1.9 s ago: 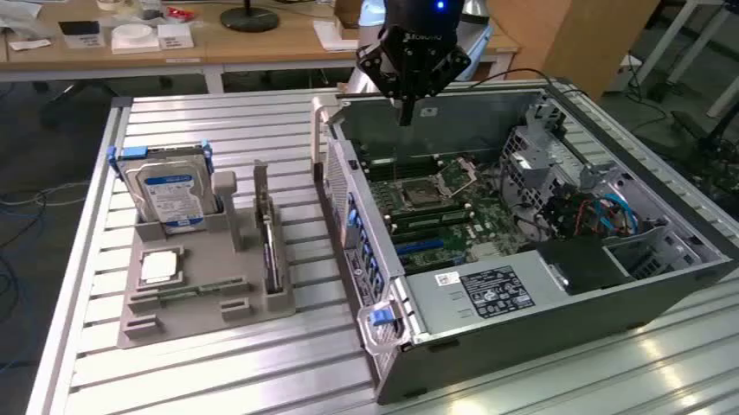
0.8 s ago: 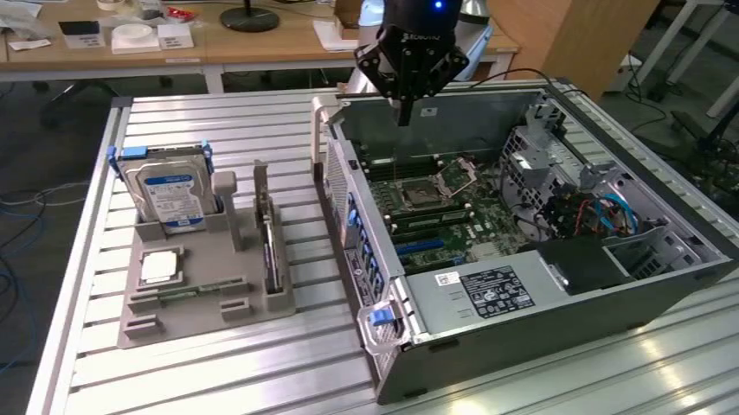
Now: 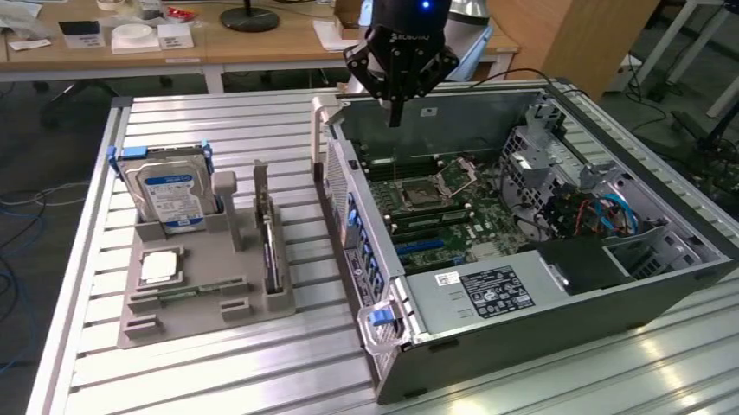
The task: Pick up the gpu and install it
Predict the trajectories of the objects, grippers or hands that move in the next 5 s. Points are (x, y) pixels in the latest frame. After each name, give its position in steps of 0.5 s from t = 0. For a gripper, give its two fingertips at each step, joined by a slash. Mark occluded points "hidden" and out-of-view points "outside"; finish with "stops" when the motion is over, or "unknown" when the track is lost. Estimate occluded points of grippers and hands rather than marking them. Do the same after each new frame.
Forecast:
gripper: (391, 122)/(391, 122) (387, 122)/(387, 122) (383, 123)/(383, 123) (380, 123)/(379, 123) (376, 123)/(376, 123) (374, 123)/(373, 124) (372, 124)/(371, 124) (369, 124)/(369, 124) stops

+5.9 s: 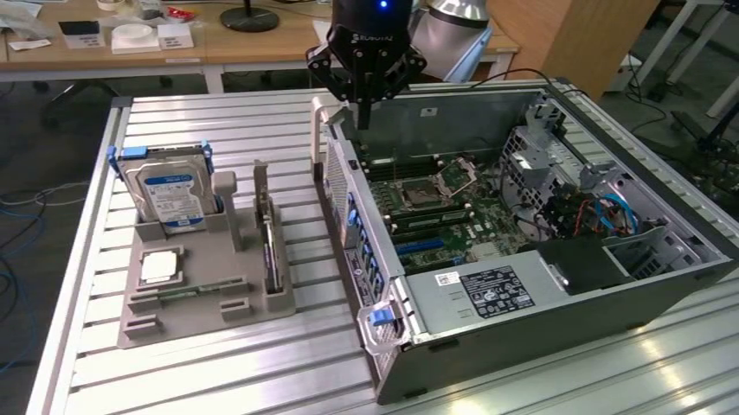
gripper: (361, 125)/(360, 125) (358, 125)/(357, 125) (355, 125)/(354, 125) (352, 126)/(351, 126) (349, 126)/(348, 126) (346, 126)/(345, 126) (343, 127)/(343, 127) (339, 127)/(339, 128) (336, 128)/(336, 128) stops

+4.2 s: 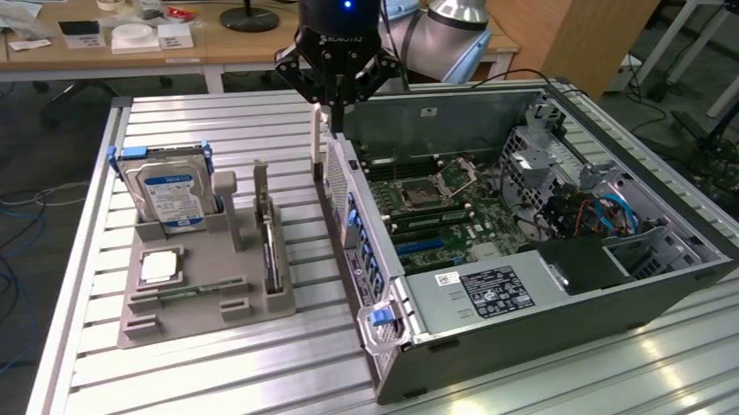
gripper: (335, 128)/(335, 128) (333, 128)/(332, 128) (330, 128)/(330, 129) (328, 129)/(327, 129) (325, 129)/(325, 129) (323, 129)/(322, 129) (320, 130)/(320, 130) (317, 130)/(317, 130) (315, 131)/(314, 131) (311, 132)/(311, 132) (308, 133)/(307, 133)

